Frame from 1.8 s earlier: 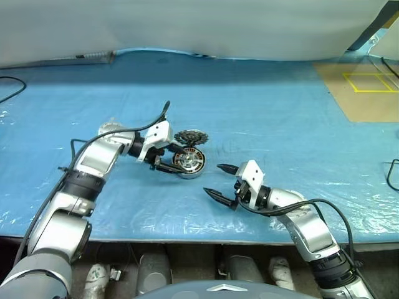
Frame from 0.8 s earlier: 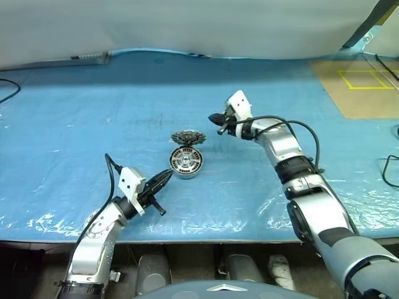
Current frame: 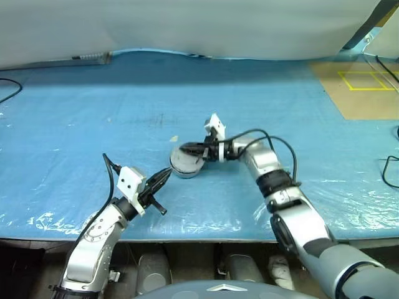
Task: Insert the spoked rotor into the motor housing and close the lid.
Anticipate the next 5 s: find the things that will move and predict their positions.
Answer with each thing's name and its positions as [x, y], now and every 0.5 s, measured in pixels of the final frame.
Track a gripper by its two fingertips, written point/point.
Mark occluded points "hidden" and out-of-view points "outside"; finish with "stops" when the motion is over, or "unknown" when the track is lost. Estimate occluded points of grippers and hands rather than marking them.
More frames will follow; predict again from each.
left gripper: [172, 169]/[170, 167] [174, 163]/[172, 161] [165, 162]/[163, 160] [163, 160]/[161, 159] [161, 158]/[160, 157] [161, 158]/[160, 156] [162, 158]/[160, 157] [163, 161]/[161, 160] [166, 161]/[165, 159] [172, 159]/[170, 157] [174, 160]/[171, 158]
right gripper: [179, 148]/[181, 146] [183, 145]/[186, 143] [173, 166]/[188, 146] stops

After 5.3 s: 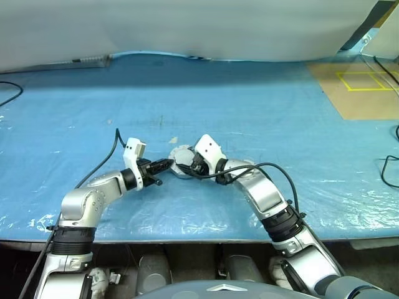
round motor housing with hinged lid: [185, 162] [186, 162] [190, 163] [191, 163] [191, 164] [190, 166] [190, 160] [191, 145] [187, 139] [180, 137] [173, 135]
left gripper: [175, 161]/[172, 159] [176, 154]/[174, 152] [180, 156]/[177, 154] [181, 156]/[178, 154] [181, 156]/[178, 154] [180, 156]/[178, 155] [178, 149]/[175, 150] [175, 137]/[173, 145] [176, 133]/[175, 148] [177, 129]/[174, 144] [177, 125]/[174, 139]
right gripper: [176, 164]/[188, 148] [177, 164]/[188, 148] [178, 164]/[194, 146] [193, 156]/[210, 149] [193, 159]/[202, 160] [195, 163]/[201, 169] [199, 160]/[203, 167] [200, 144]/[204, 153] [199, 141]/[206, 149] [201, 146]/[213, 150] [203, 150]/[220, 150]

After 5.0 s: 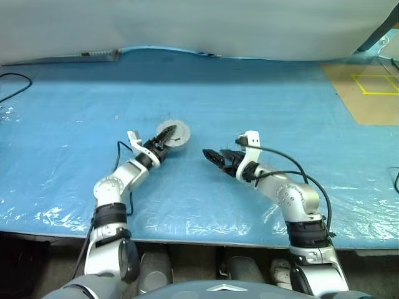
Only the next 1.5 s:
round motor housing with hinged lid: [173, 135] [171, 129] [169, 127] [167, 125]
left gripper: [177, 125]/[174, 139] [172, 130]/[165, 139] [168, 143]/[155, 144] [163, 156]/[145, 149]
right gripper: [203, 150]/[220, 150] [204, 154]/[224, 146] [203, 157]/[223, 146] [201, 159]/[221, 147]

